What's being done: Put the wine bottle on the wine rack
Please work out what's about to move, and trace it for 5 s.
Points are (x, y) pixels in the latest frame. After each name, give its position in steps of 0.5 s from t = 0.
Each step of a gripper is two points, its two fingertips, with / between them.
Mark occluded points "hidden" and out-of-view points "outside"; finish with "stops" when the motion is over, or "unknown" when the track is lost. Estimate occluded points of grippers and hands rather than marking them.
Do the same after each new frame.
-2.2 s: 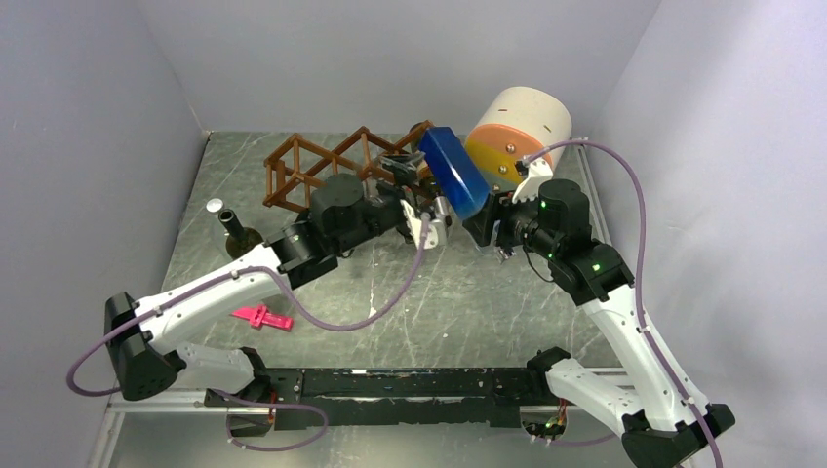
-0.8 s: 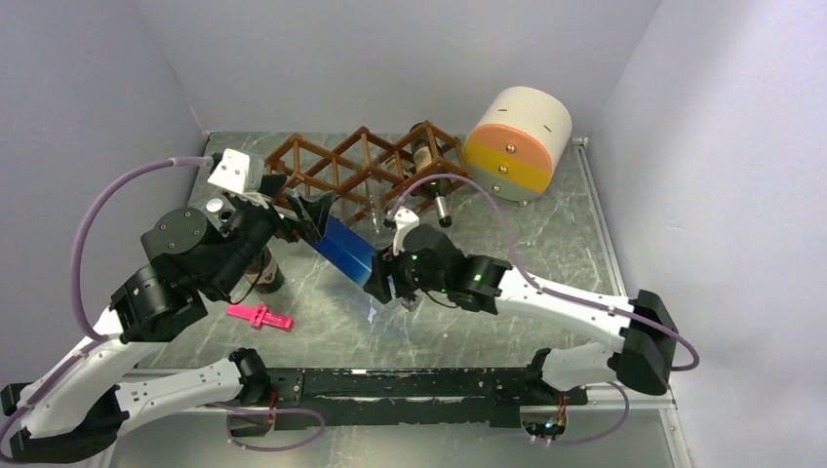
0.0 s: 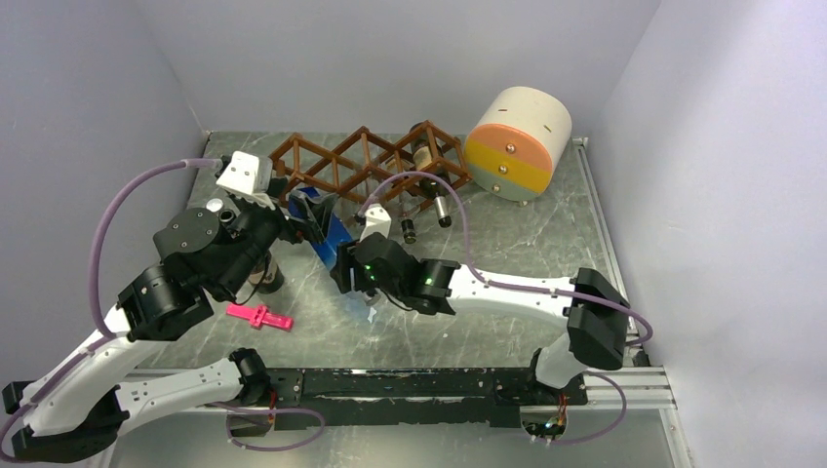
blue glass bottle: (332, 242) (326, 235) (317, 221) (310, 207) (309, 193) stops
robot's left gripper: (290, 178)/(336, 193) (289, 180)/(336, 194) (285, 180)/(332, 195) (266, 172)/(314, 186) (266, 172)/(314, 187) (267, 172)/(314, 187) (267, 172)/(314, 187) (266, 171)/(314, 186) (260, 165)/(309, 180) (257, 165)/(306, 180) (263, 166)/(313, 181)
robot's right gripper: (334, 270)/(357, 262) (326, 267)/(350, 263) (311, 257)/(334, 260) (297, 234)/(320, 240) (295, 218)/(316, 226) (291, 211)/(313, 219) (284, 205)/(313, 214) (295, 196)/(330, 207) (292, 182)/(326, 190) (295, 224)/(330, 224) (294, 231)/(318, 231)

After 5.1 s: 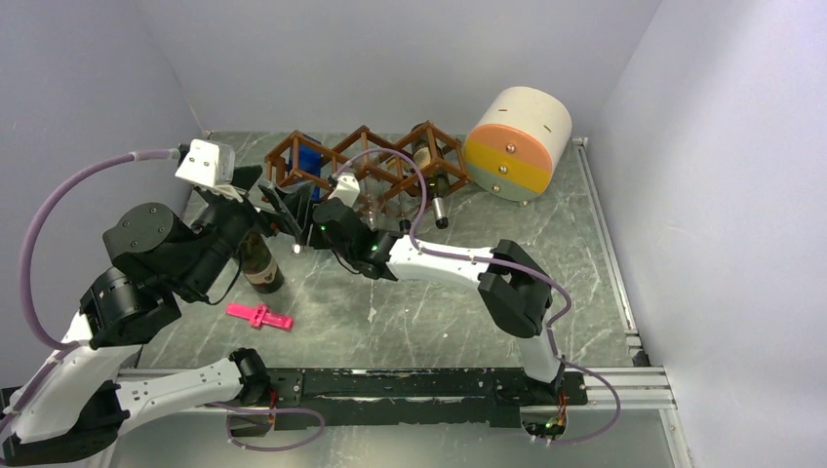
dark green wine bottle with white label: (255, 257) (255, 257) (255, 257) (255, 257) (255, 257) (274, 267) (309, 283) (347, 282) (385, 277) (399, 275) (402, 275)
robot's left gripper: (265, 166)/(314, 181) (265, 163)/(315, 179) (236, 141)/(288, 156) (219, 141)/(271, 153) (211, 141)/(263, 151) (209, 141)/(262, 150) (229, 161)/(280, 172) (274, 214)/(318, 228) (347, 252)/(374, 283) (380, 273)/(399, 306) (403, 273)/(415, 311)
robot's right gripper: (294, 226)/(316, 226) (289, 222)/(317, 220) (256, 254)/(283, 232) (221, 244)/(246, 218) (229, 233)/(237, 224) (244, 250)/(251, 239) (288, 255)/(295, 244) (350, 265)/(358, 256) (390, 241)/(400, 234) (405, 243)/(415, 236) (407, 249)/(416, 240)

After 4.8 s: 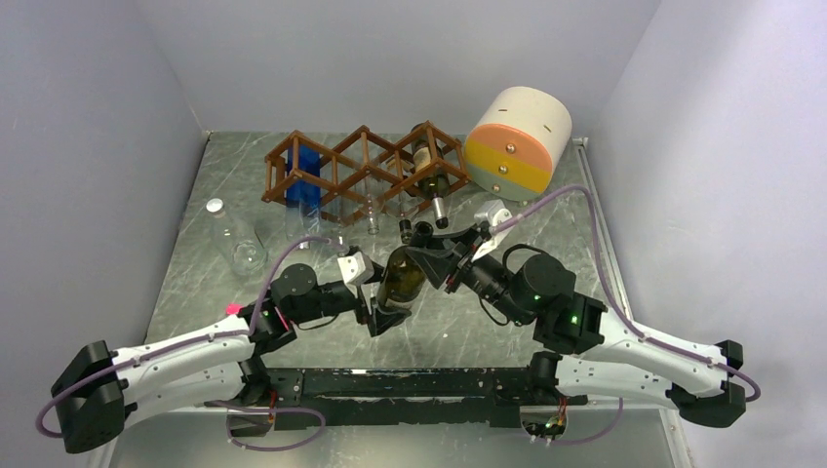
dark green wine bottle with white label: (403, 274) (403, 276) (402, 249) (392, 185) (384, 155) (373, 173) (370, 190) (373, 198) (374, 200) (376, 196) (400, 163)
robot's left gripper: (397, 275)/(411, 311) (410, 279)/(417, 310) (407, 250)/(418, 285) (380, 175)/(400, 207) (371, 143)/(385, 177) (371, 146)/(372, 175) (379, 164)/(374, 190) (382, 175)/(374, 199) (383, 178)/(375, 203) (380, 171)/(372, 202) (378, 165)/(373, 195)
robot's right gripper: (409, 246)/(418, 237) (410, 253)/(418, 243) (422, 251)/(442, 226) (438, 223)/(462, 205) (424, 216)/(451, 198) (410, 222)/(446, 207) (413, 226)/(447, 210) (404, 247)/(430, 229) (397, 253)/(417, 238) (403, 251)/(413, 243) (424, 224)/(436, 219)

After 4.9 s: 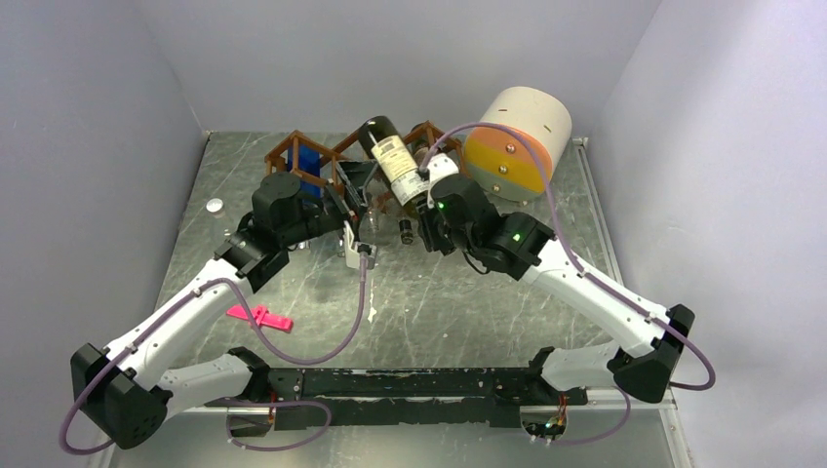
dark green wine bottle with white label: (398, 167) (411, 139) (401, 147) stops
robot's left gripper: (379, 166)/(373, 195) (357, 141)/(371, 181) (307, 120)/(350, 137) (311, 138)/(352, 153) (299, 145)/(341, 157) (221, 154)/(263, 144) (205, 210)/(242, 192) (216, 219)/(227, 213) (217, 216)/(229, 211) (209, 225)/(240, 212) (217, 227)/(231, 221)
robot's right gripper: (421, 229)/(433, 223) (417, 199)/(429, 197) (399, 200)/(410, 201) (396, 200)/(407, 201) (393, 187)/(415, 189) (419, 178)/(443, 180) (424, 197)/(447, 196) (423, 200)/(446, 199) (422, 201)/(445, 200) (421, 202)/(444, 200) (428, 204)/(451, 201)

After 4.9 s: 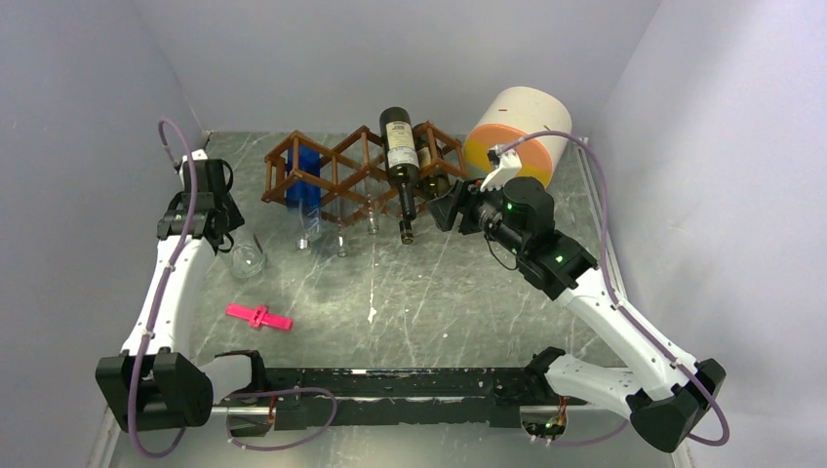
clear glass bottle with silver cap: (238, 244) (254, 257) (270, 265) (322, 283) (361, 281) (365, 281) (367, 281) (367, 281) (371, 282) (384, 285) (390, 286)
robot's left gripper: (215, 225)/(230, 219) (225, 230)/(241, 226) (251, 244)/(266, 244) (304, 257)/(316, 262) (350, 260)/(361, 268) (356, 247)/(379, 267) (305, 197)/(342, 211) (267, 203)/(308, 205) (267, 209)/(309, 210) (295, 221)/(334, 223) (332, 246)/(364, 250)
robot's right gripper: (428, 203)/(451, 201) (428, 204)/(451, 201) (426, 203)/(449, 201) (424, 205)/(447, 202) (424, 215)/(447, 210) (424, 224)/(451, 216) (402, 232)/(428, 217) (350, 271)/(373, 245) (354, 261)/(364, 251) (391, 266)/(402, 258) (409, 273)/(419, 267)

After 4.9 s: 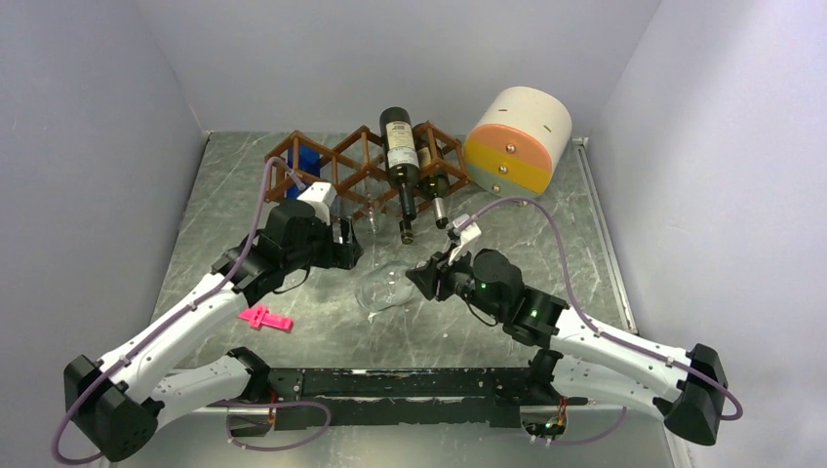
clear glass bottle with silver cap: (390, 286) (388, 286) (388, 289) (385, 296) (383, 294) (381, 290) (381, 291) (381, 292) (375, 278) (358, 235) (340, 192)
robot's left gripper: (330, 245)/(361, 250) (338, 248)/(368, 252) (342, 253)/(371, 257) (345, 258)/(373, 261) (349, 261)/(375, 264) (352, 260)/(372, 262) (354, 261)/(370, 263) (356, 259)/(370, 260) (350, 261)/(368, 264) (320, 232)/(346, 234) (259, 210)/(297, 207)
robot's right gripper: (409, 273)/(419, 267) (418, 280)/(428, 276) (424, 307)/(434, 303) (419, 337)/(428, 331) (415, 334)/(425, 327) (411, 332)/(421, 324) (409, 325)/(421, 317) (404, 322)/(415, 314) (408, 320)/(417, 313) (414, 319)/(423, 311) (386, 277)/(396, 269)

